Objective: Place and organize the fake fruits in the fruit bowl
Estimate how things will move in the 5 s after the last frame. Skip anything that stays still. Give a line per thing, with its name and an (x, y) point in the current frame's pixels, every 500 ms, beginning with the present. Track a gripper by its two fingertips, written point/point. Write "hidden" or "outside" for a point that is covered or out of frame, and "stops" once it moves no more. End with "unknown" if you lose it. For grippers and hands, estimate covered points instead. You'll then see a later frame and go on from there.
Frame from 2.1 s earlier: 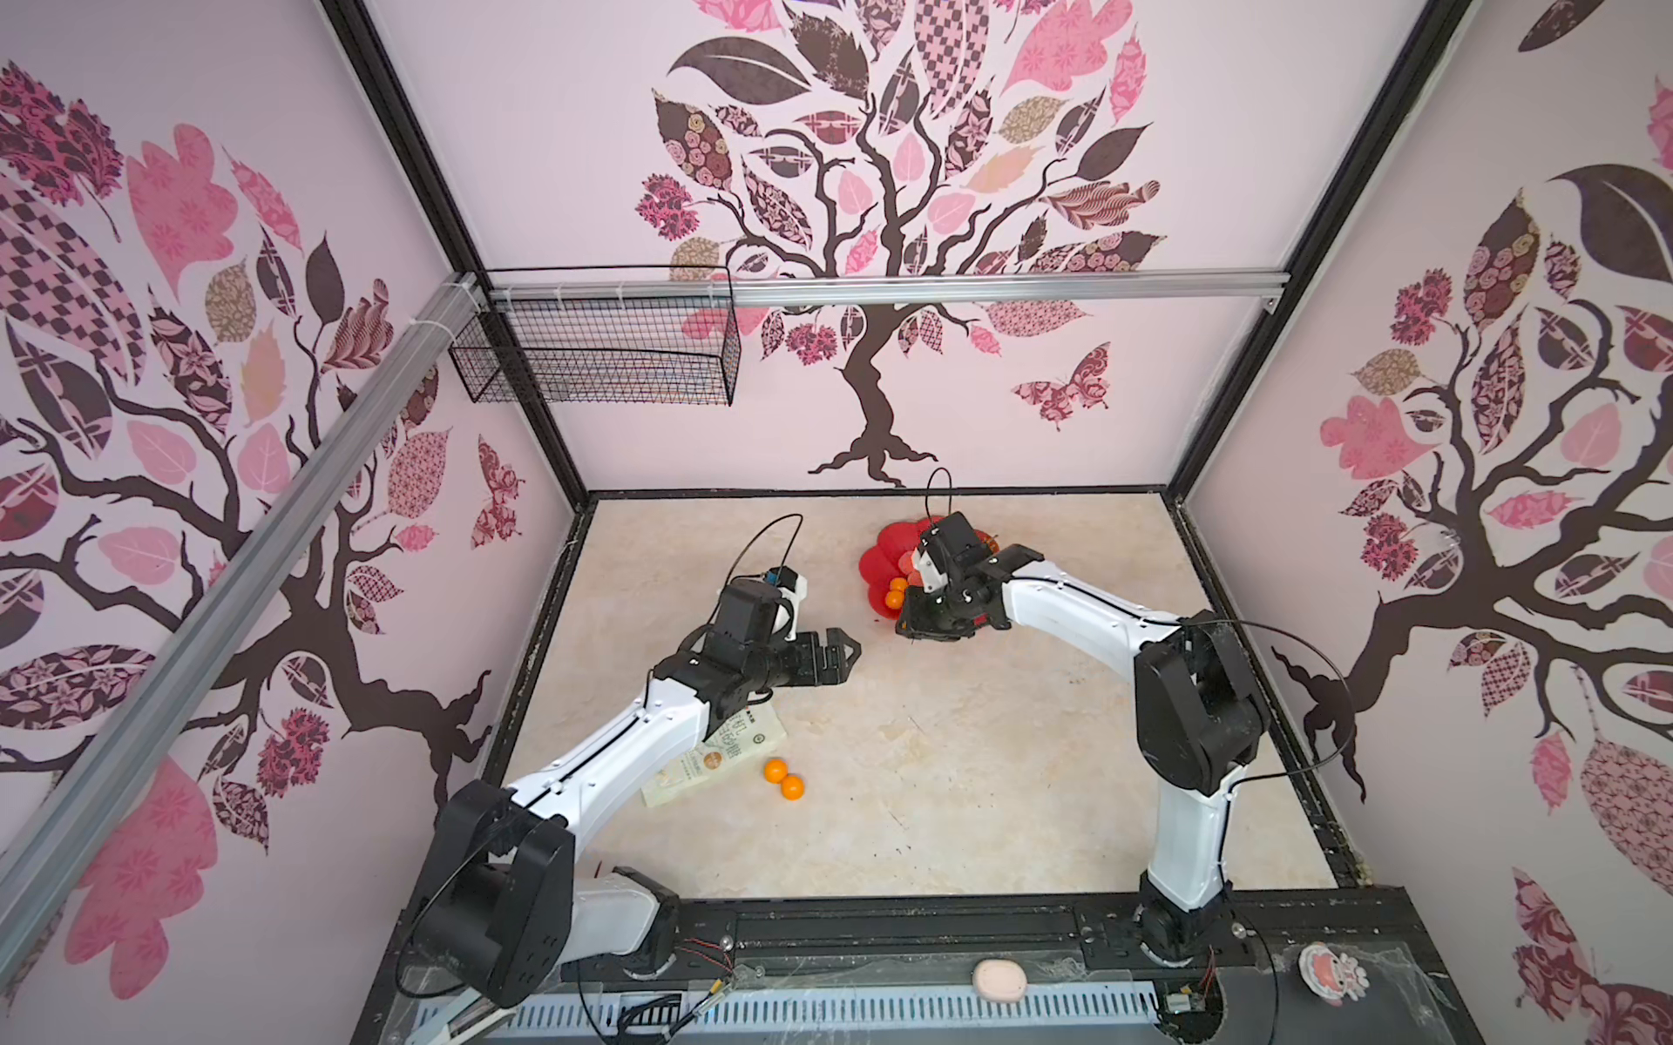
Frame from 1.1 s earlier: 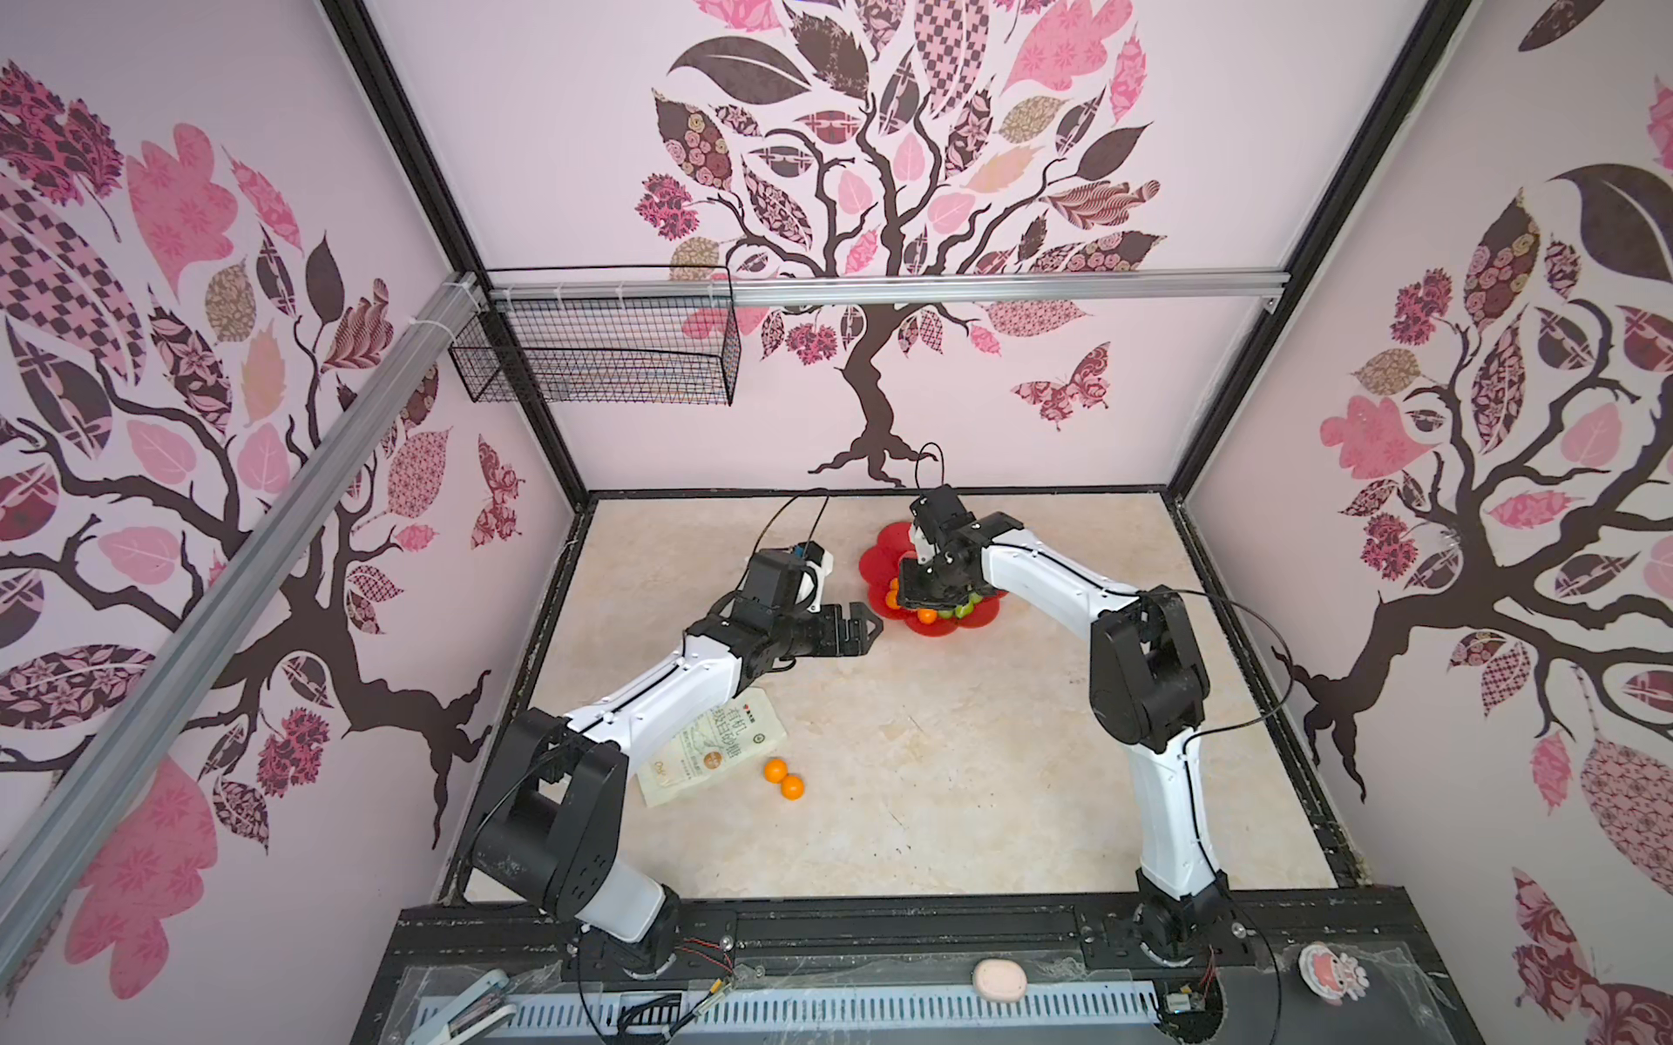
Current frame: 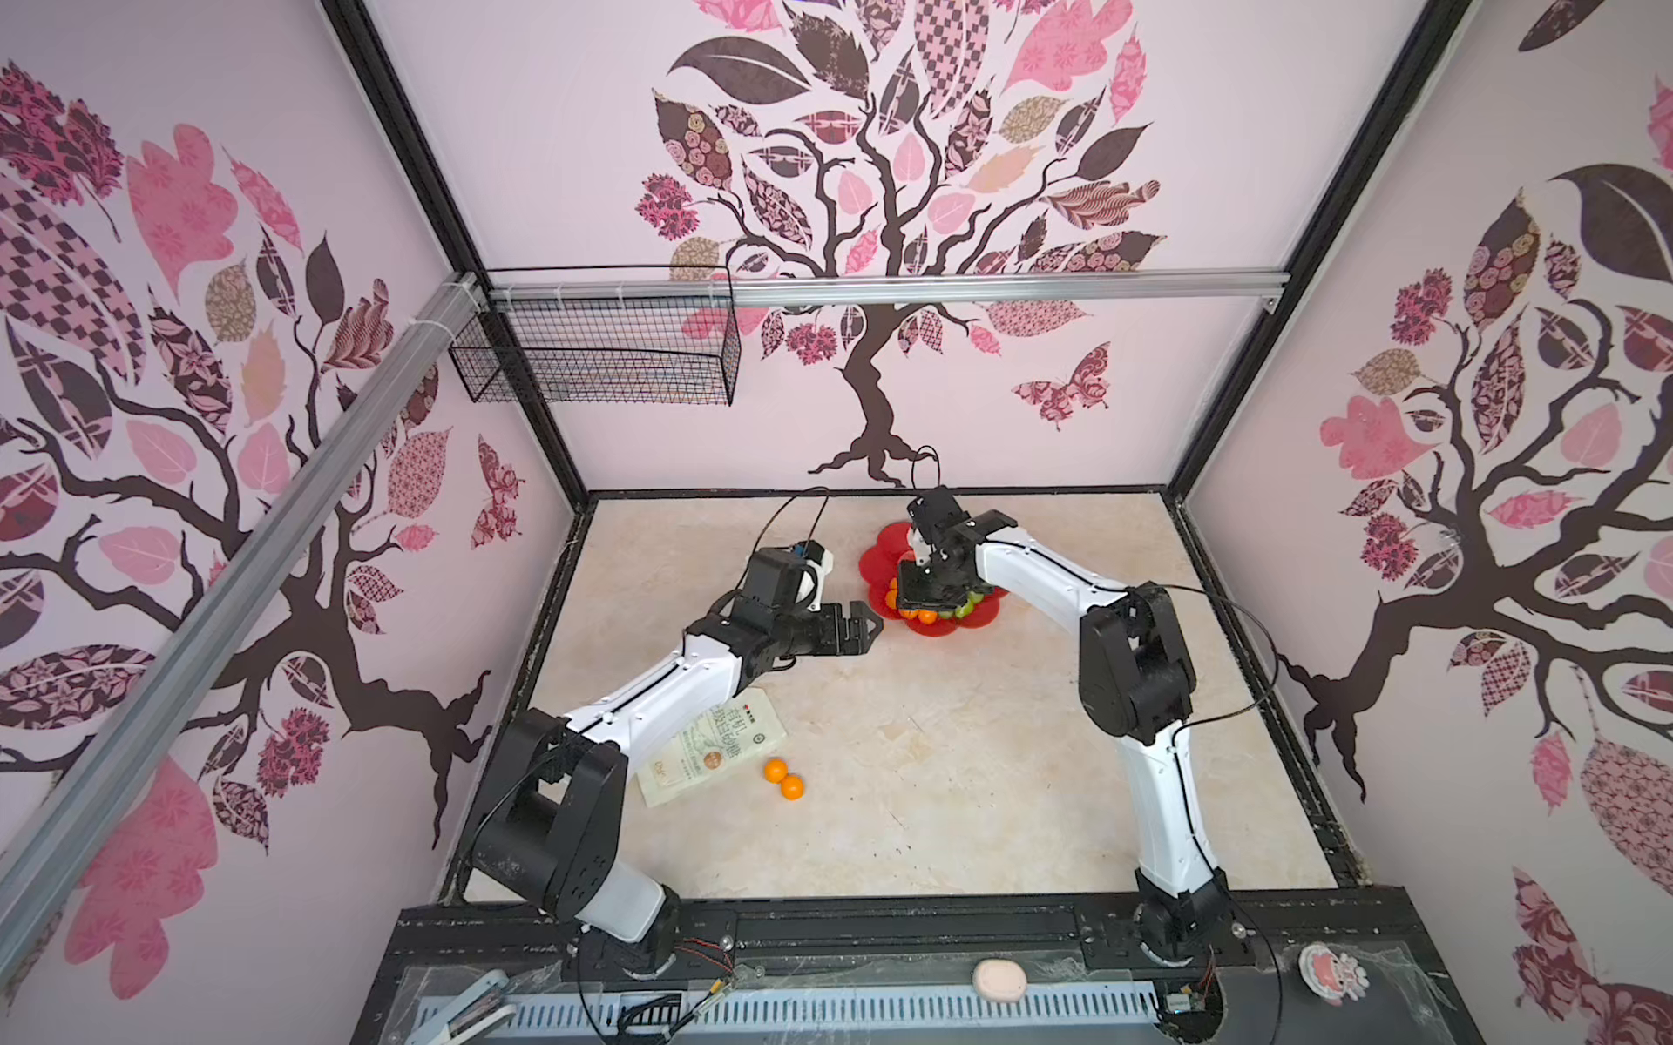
robot's left gripper: (828, 627)/(881, 625) (802, 613)/(859, 613) (754, 671)/(814, 664) (710, 727)/(770, 700) (677, 746)/(730, 701) (673, 754)/(717, 703) (674, 752)/(719, 701) (675, 746)/(720, 696) (680, 739)/(730, 696) (716, 705)/(770, 677) (778, 666)/(832, 649)
robot's right gripper: (898, 603)/(920, 605) (908, 601)/(930, 602) (868, 657)/(891, 653) (791, 717)/(814, 706) (765, 761)/(788, 747) (761, 775)/(784, 761) (765, 783)/(788, 768) (765, 780)/(785, 767) (765, 761)/(783, 750) (806, 698)/(825, 691) (873, 655)/(892, 653)

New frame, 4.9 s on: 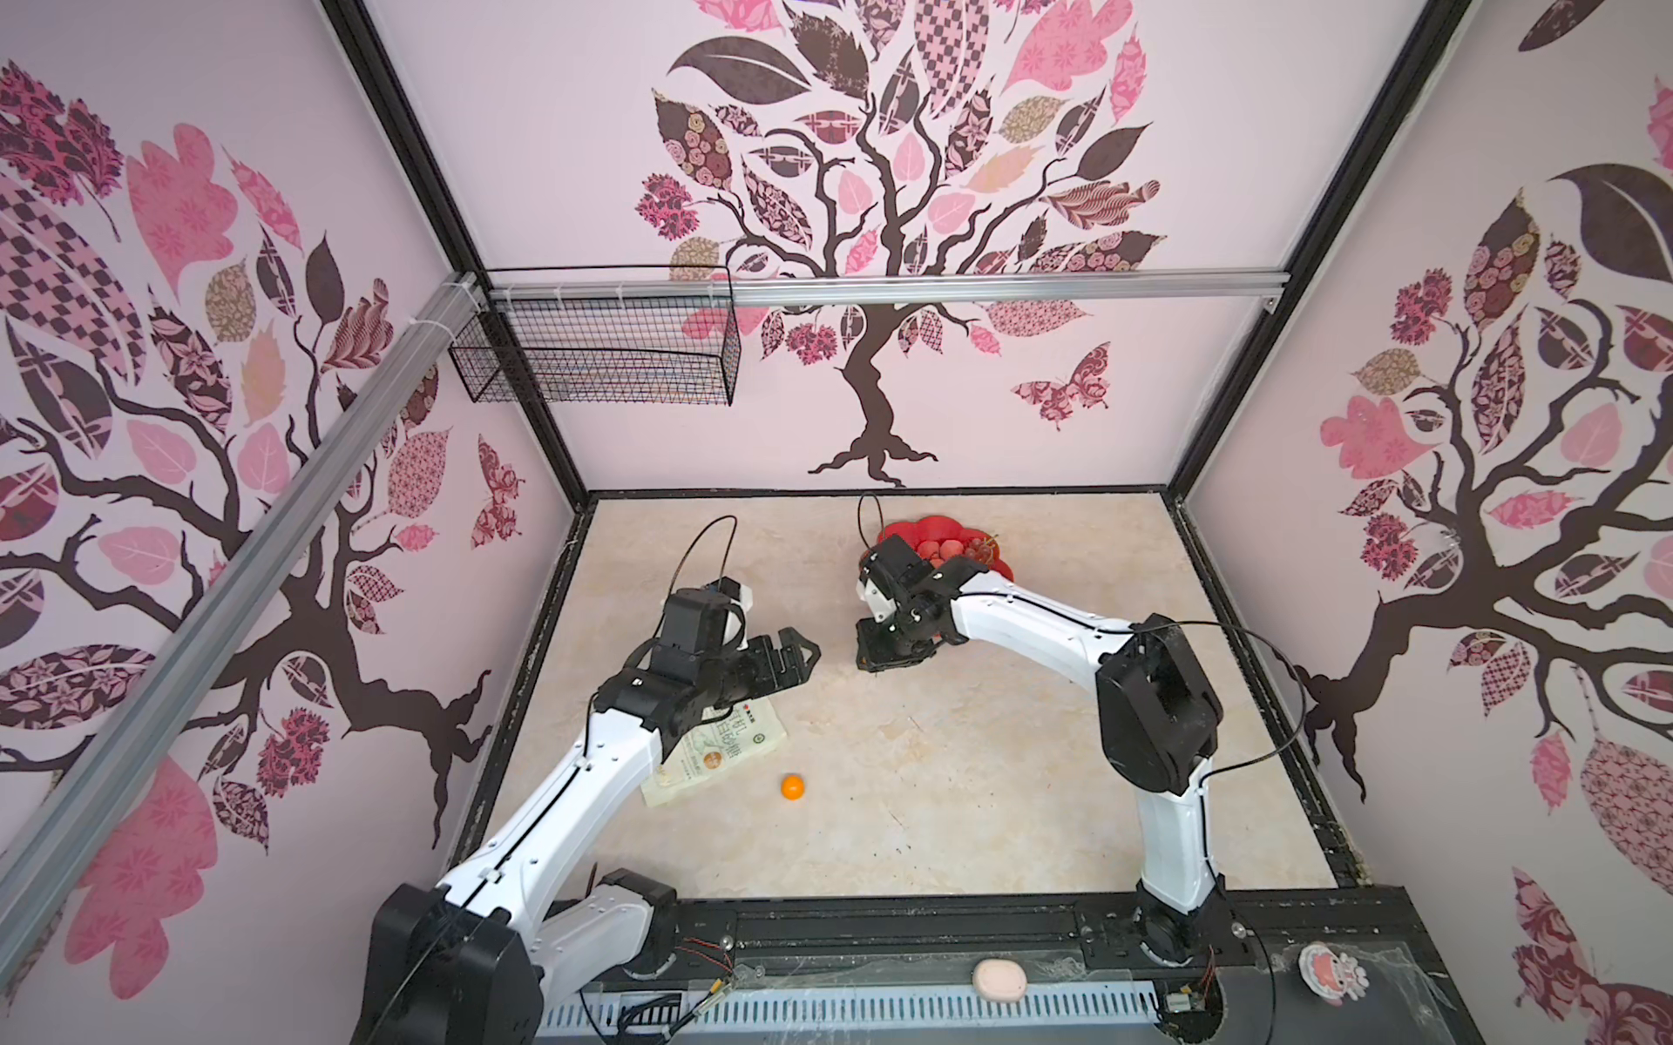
robot's left gripper: (764, 672)/(818, 654) (813, 643)/(867, 629) (833, 637)/(886, 623) (833, 641)/(887, 627) (829, 646)/(883, 631) (785, 641)/(845, 627) (707, 711)/(773, 687) (673, 761)/(738, 723) stops
robot's right gripper: (860, 665)/(878, 662) (913, 620)/(932, 621) (924, 610)/(942, 612) (914, 611)/(933, 613) (912, 616)/(935, 619) (919, 590)/(945, 592) (846, 680)/(872, 673) (797, 765)/(821, 751) (782, 788)/(805, 774) stops

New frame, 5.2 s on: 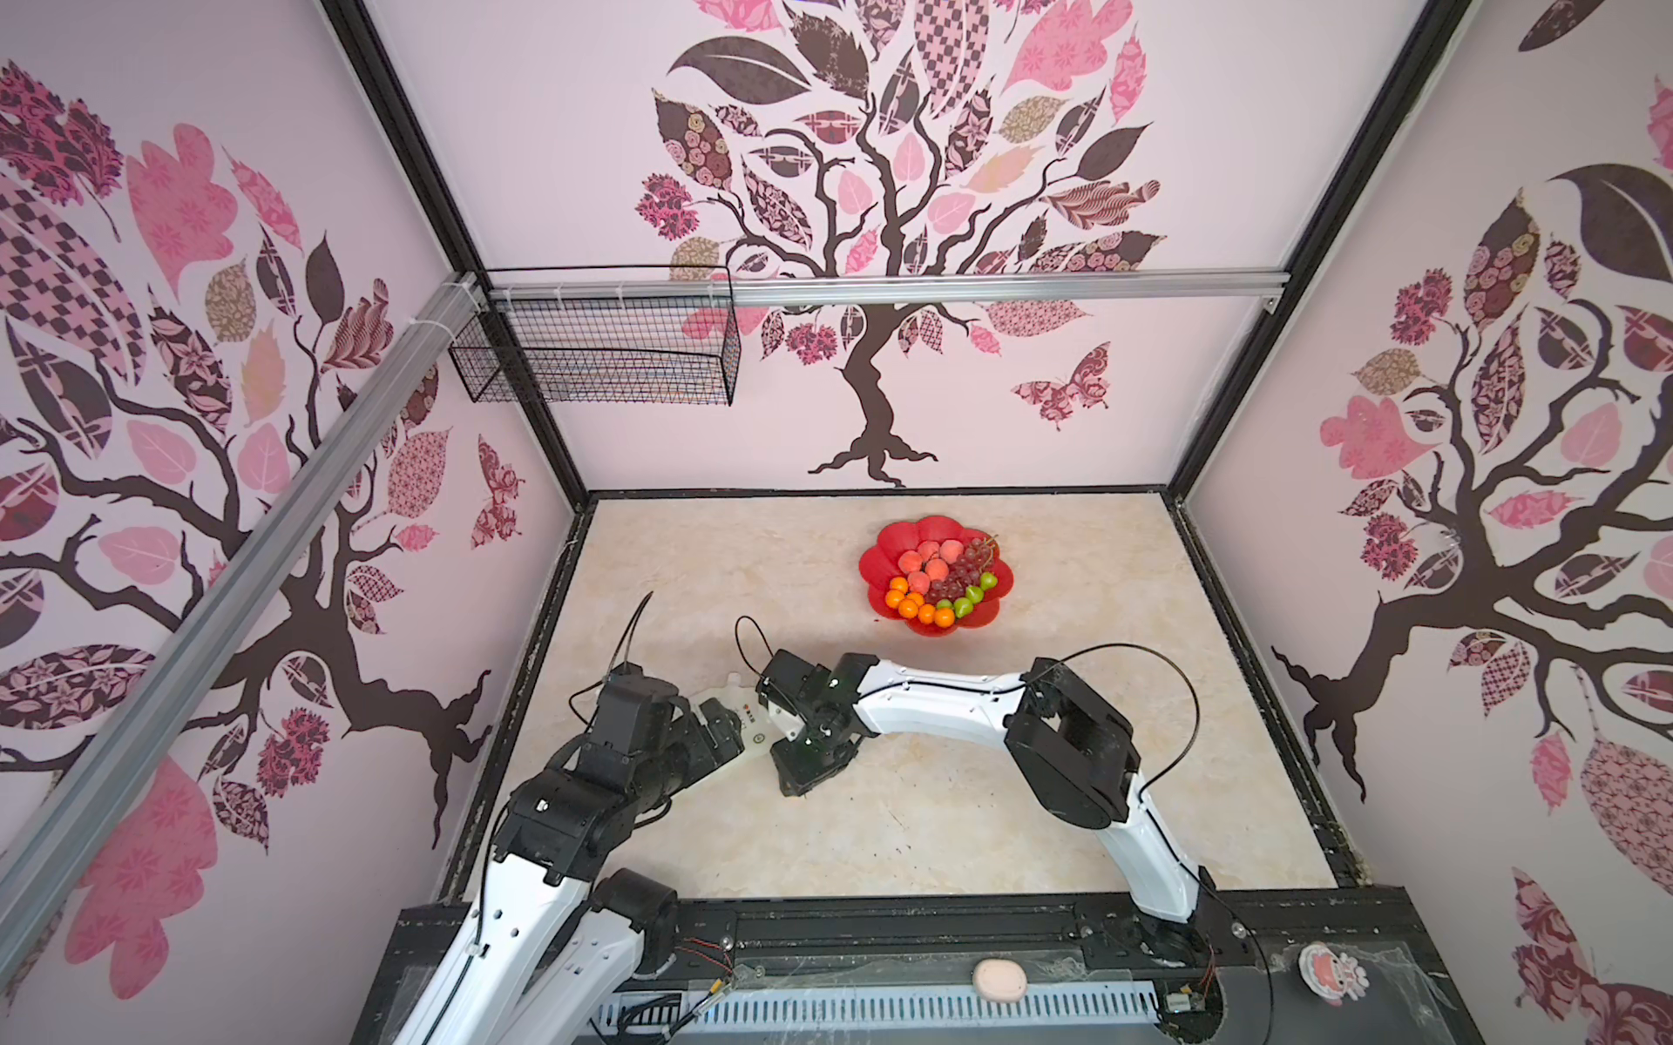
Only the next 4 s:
robot's left gripper: (674, 761)/(737, 722) (701, 732)/(763, 701) (789, 651)/(849, 632) (828, 635)/(885, 621) (829, 634)/(886, 619) (819, 625)/(878, 615) (727, 595)/(790, 588) (662, 613)/(731, 612) (640, 626)/(705, 621)
robot's right gripper: (784, 793)/(803, 782) (815, 748)/(832, 742) (881, 644)/(899, 644) (916, 610)/(934, 612) (917, 617)/(939, 619) (917, 609)/(943, 610) (987, 589)/(1049, 594) (1080, 609)/(1144, 626) (1073, 608)/(1135, 620)

